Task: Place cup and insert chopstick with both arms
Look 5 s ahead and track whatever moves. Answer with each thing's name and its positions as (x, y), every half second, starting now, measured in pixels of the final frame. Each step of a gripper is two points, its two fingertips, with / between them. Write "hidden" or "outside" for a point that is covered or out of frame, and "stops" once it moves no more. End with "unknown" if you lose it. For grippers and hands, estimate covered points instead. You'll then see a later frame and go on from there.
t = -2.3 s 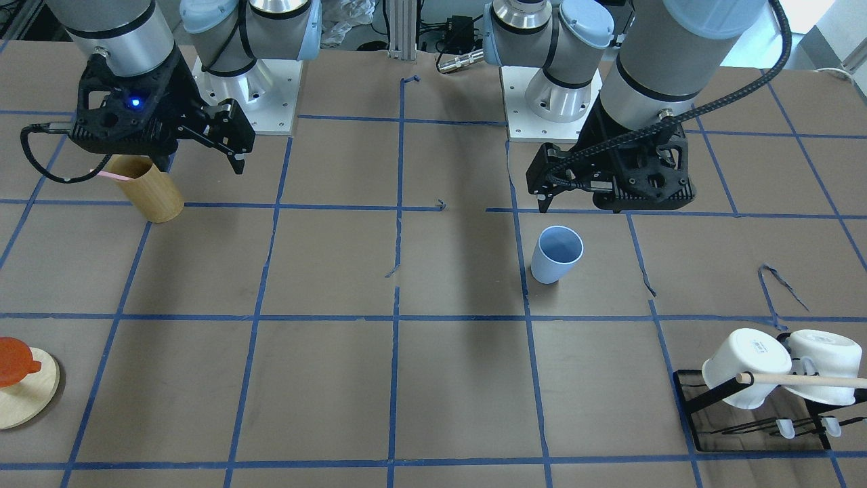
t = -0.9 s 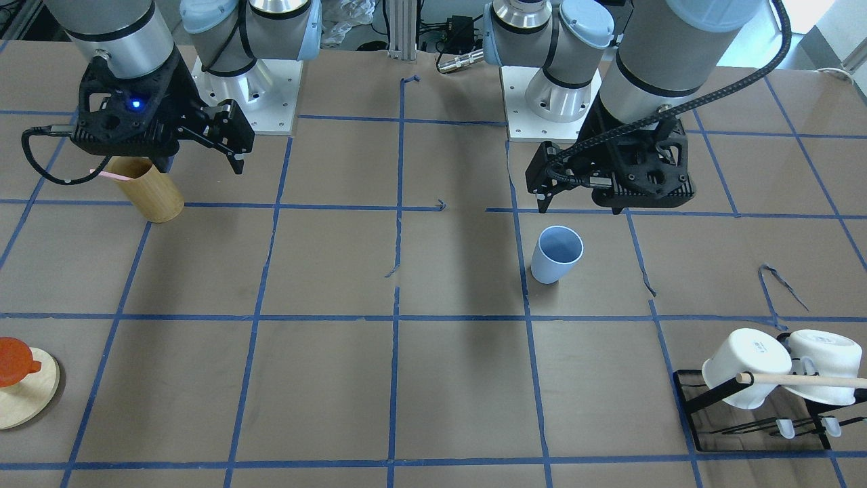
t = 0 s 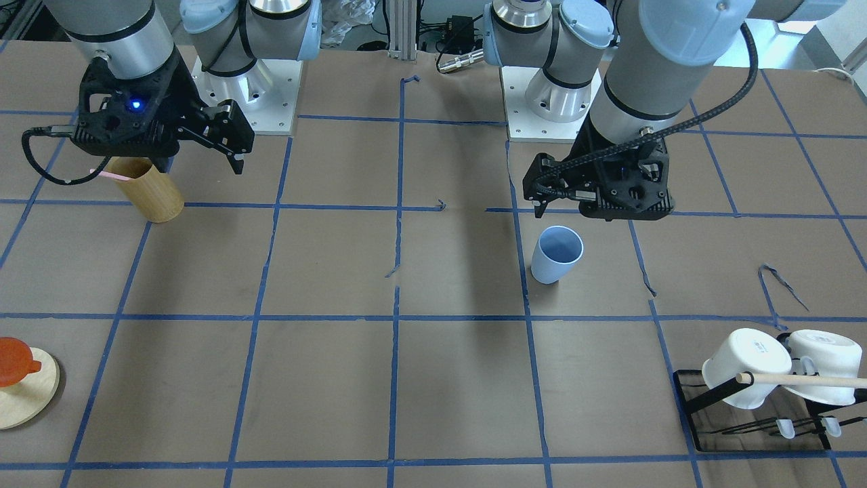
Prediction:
light blue cup: (557, 253) (555, 255) (554, 256) (552, 256) (557, 262) (563, 269) (493, 289) (423, 301) (390, 304) stops
robot's left gripper: (603, 215)/(540, 212) (585, 234)/(532, 229) (581, 246)/(534, 242) (577, 247)/(535, 244) (563, 249)/(547, 248) (552, 255)/(550, 254) (478, 273)/(475, 273) (397, 291)/(394, 291) (375, 290)/(368, 291) (426, 294)/(384, 301) (539, 263)/(474, 265)
robot's right gripper: (238, 169)/(169, 167) (235, 169)/(166, 170) (220, 174)/(148, 174) (134, 175)/(67, 171) (111, 133)/(51, 124) (123, 133)/(71, 122) (137, 155)/(97, 146) (128, 168)/(109, 164) (126, 172)/(108, 168) stops

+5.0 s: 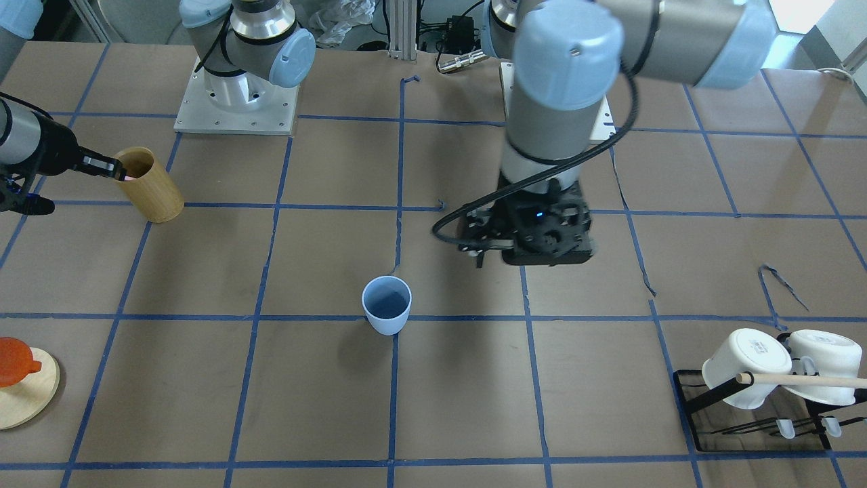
pink chopstick: (131, 180) (132, 178) (134, 175) (117, 166) (111, 163) (185, 191) (259, 220) (335, 244) (374, 258) (372, 267) (366, 277)
robot's left gripper: (539, 263)/(474, 265) (639, 197)/(571, 194) (609, 169)/(541, 166) (594, 150)/(524, 146) (602, 146)/(531, 143) stops
robot's right gripper: (124, 174)/(114, 171) (114, 174)/(108, 172) (111, 172)/(106, 171) (93, 155)/(88, 153) (39, 136)/(33, 134) (73, 166)/(66, 165) (206, 212)/(198, 211) (343, 221)/(336, 222) (374, 237)/(367, 237) (388, 238)/(349, 239) (337, 216)/(270, 214)

